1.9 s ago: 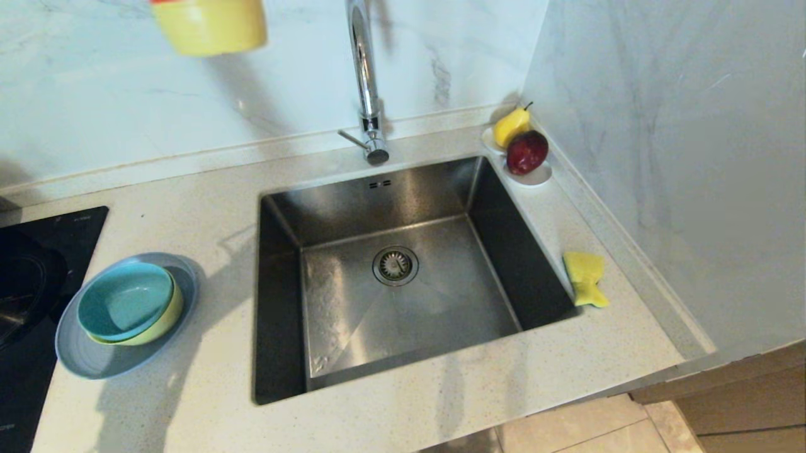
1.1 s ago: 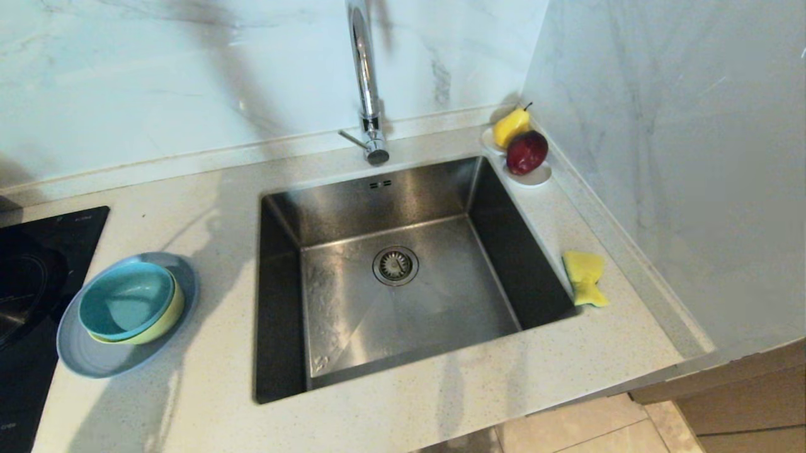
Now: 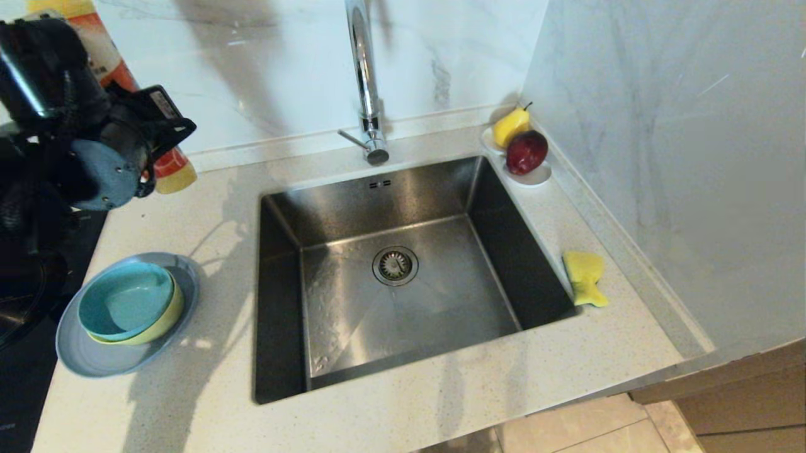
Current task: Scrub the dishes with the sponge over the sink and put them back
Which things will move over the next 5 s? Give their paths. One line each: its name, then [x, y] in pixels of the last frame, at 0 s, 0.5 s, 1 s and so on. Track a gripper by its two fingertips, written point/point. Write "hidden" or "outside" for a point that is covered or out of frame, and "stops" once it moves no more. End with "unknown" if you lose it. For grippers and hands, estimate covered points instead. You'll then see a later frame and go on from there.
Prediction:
yellow dish soap bottle: [115, 88] [162, 120] [192, 134] [209, 142] [221, 150] [226, 147] [230, 142] [228, 142] [220, 141] [212, 141] [206, 142]
robot's left gripper: [114, 116]/[156, 102] [158, 145]/[192, 132] [185, 160]/[215, 148] [191, 153]/[220, 142] [199, 159]/[227, 148] [206, 157]/[232, 147] [209, 150]/[236, 141] [209, 153]/[235, 144] [196, 151]/[222, 140] [193, 153]/[218, 141] [185, 156]/[223, 138]

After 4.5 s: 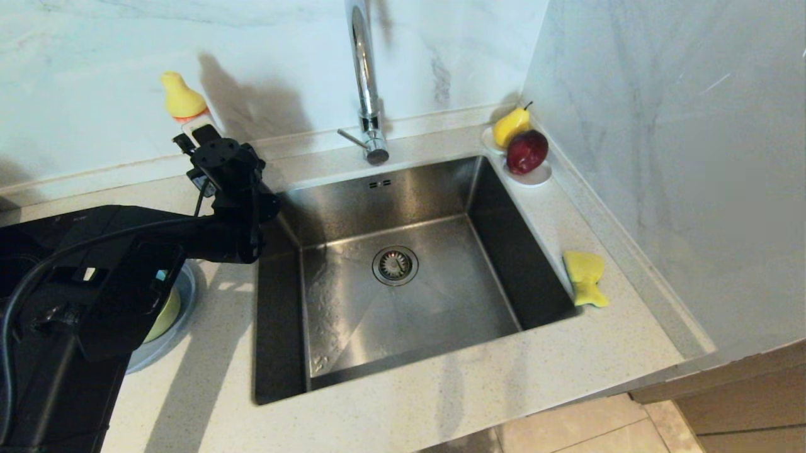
robot's left gripper: [193, 153]/[218, 141] [184, 157]/[223, 138] [163, 140]/[214, 116] [106, 81]/[171, 48] outside outside outside outside outside outside outside

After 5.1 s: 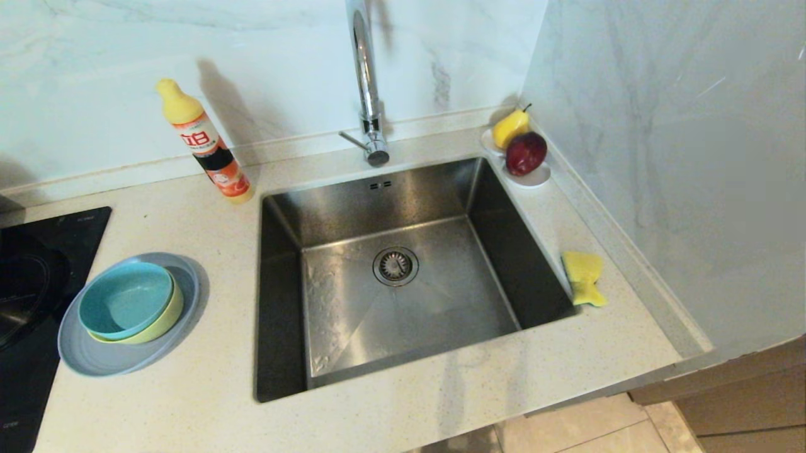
robot's left gripper: outside outside outside outside [209, 87]/[210, 87] [278, 111]/[278, 111] [299, 119]/[299, 119] [314, 120]/[314, 120] [325, 122]/[325, 121] [330, 124]/[330, 124] [333, 127]/[334, 127]

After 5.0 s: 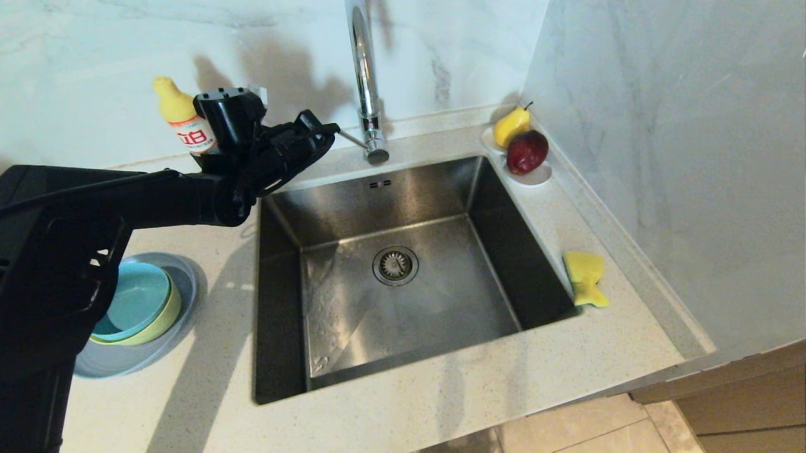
robot's left gripper: [333, 127]/[334, 127] [339, 128]/[339, 127] [357, 134]/[357, 133] [339, 120]/[339, 120] [295, 77]/[295, 77] [216, 27]/[217, 27] [3, 90]/[4, 90] outside outside outside outside

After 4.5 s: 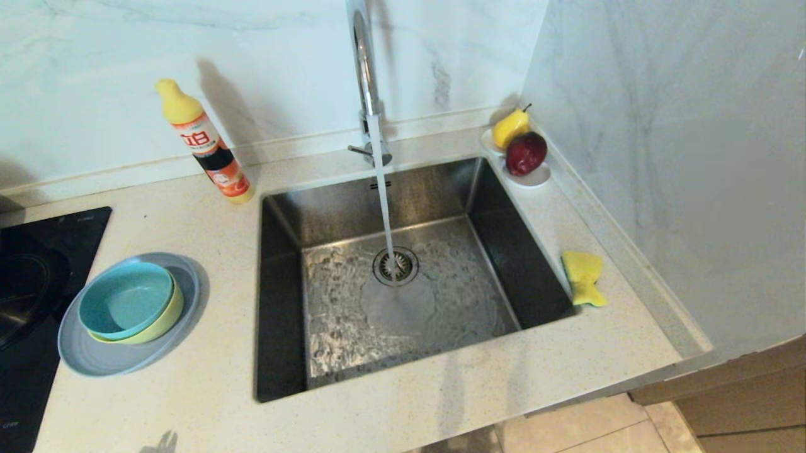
robot's right gripper: outside outside outside outside outside [653, 363]/[654, 362] outside outside [785, 319]/[787, 319] [684, 303]/[685, 303] [625, 294]/[626, 294]

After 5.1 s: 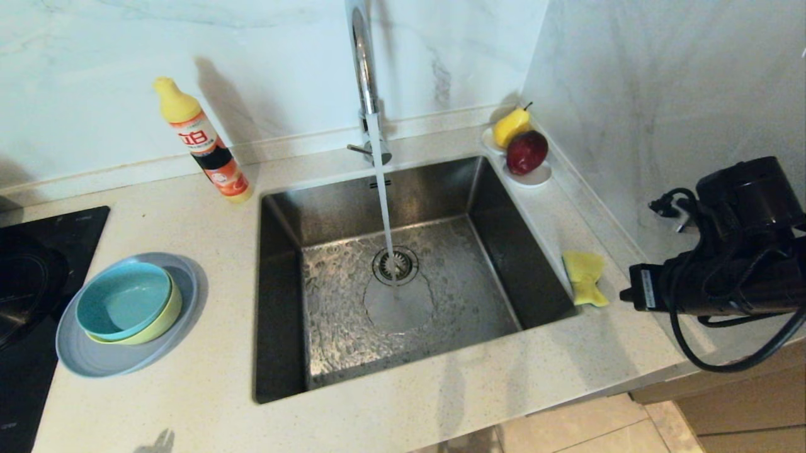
robot's right gripper: [618, 295]/[619, 295] [590, 286]/[609, 289] [569, 287]/[616, 297] [563, 288]/[619, 304] [555, 287]/[614, 303] [550, 283]/[609, 295] [549, 284]/[609, 296] [565, 288]/[594, 293] [580, 290]/[581, 290] [589, 280]/[591, 280] [583, 322]/[584, 322]

